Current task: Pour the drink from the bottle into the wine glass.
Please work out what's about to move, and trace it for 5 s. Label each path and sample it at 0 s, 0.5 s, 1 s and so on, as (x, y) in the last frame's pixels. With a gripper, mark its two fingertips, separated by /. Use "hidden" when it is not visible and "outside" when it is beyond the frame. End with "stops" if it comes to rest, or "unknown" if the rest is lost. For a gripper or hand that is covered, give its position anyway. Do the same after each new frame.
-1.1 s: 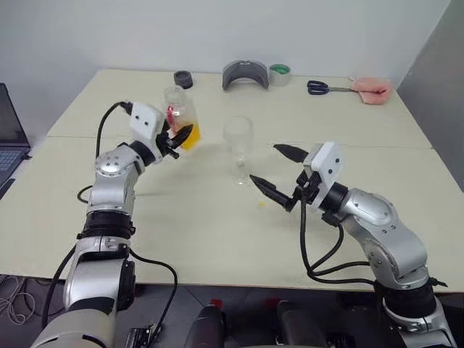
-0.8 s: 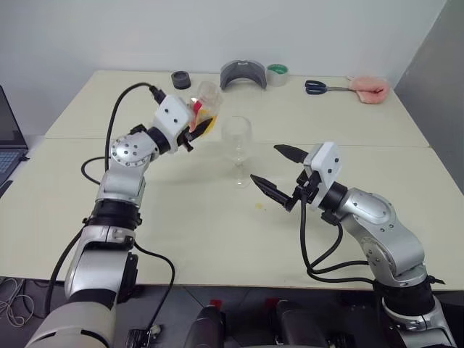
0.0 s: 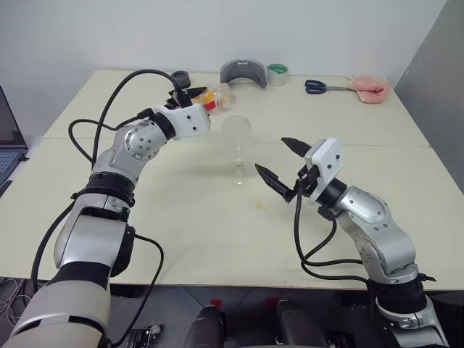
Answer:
clear plastic juice bottle with red stripe: (205, 102) (202, 89) (204, 88) (206, 83) (205, 79) (203, 77) (202, 77) (202, 76) (201, 75) (203, 80) (197, 97)
left gripper: (207, 88)/(202, 114) (204, 77)/(197, 102) (207, 73)/(197, 99) (207, 68)/(196, 94) (205, 63)/(195, 89) (203, 61)/(193, 87) (203, 61)/(192, 87) (202, 62)/(191, 87) (202, 61)/(190, 86) (203, 66)/(195, 92) (197, 84)/(193, 108)
right gripper: (281, 138)/(254, 164) (278, 140)/(252, 166) (276, 141)/(251, 166) (275, 142)/(250, 169) (281, 143)/(256, 170) (283, 144)/(259, 170) (280, 146)/(257, 172) (278, 148)/(255, 174) (278, 148)/(254, 174) (276, 149)/(254, 175) (268, 150)/(246, 178)

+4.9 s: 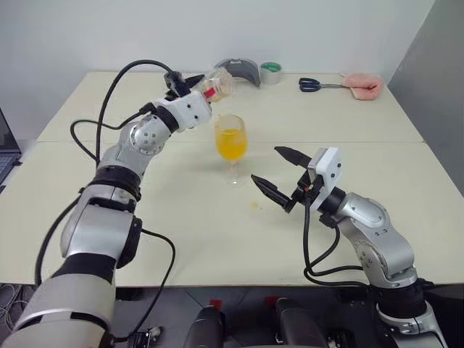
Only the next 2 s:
clear plastic juice bottle with red stripe: (207, 91) (158, 124) (146, 150) (146, 149) (149, 148)
left gripper: (204, 75)/(205, 102) (167, 124)/(145, 130) (157, 151)/(130, 154) (164, 159)/(122, 159) (162, 176)/(118, 178)
right gripper: (274, 148)/(251, 175) (244, 157)/(226, 191) (223, 157)/(205, 191) (225, 158)/(207, 191) (268, 178)/(247, 202)

